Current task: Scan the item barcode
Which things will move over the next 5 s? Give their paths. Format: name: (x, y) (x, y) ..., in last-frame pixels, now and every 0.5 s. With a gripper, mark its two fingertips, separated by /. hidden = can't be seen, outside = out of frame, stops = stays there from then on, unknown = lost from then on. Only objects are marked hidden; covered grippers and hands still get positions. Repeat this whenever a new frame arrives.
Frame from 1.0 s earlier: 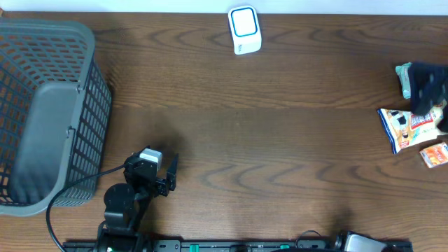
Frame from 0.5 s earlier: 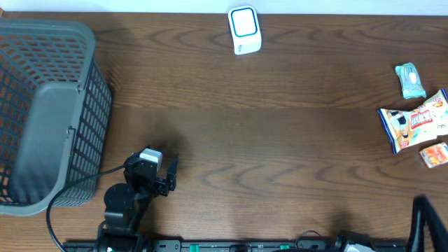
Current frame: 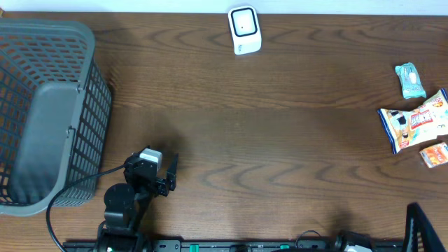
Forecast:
robot's left gripper: (151, 146)/(177, 155) (151, 146)/(177, 155) (151, 146)/(177, 155) (151, 146)/(177, 155) (151, 146)/(177, 155) (151, 146)/(177, 155) (151, 146)/(177, 155) (151, 146)/(177, 155) (151, 146)/(177, 155) (139, 143)/(167, 149) (131, 144)/(159, 146)
robot's right gripper: (417, 199)/outside (375, 155)/(440, 139) (351, 147)/(409, 132) (341, 144)/(393, 134) (351, 133)/(397, 134) (340, 139)/(379, 146) stops

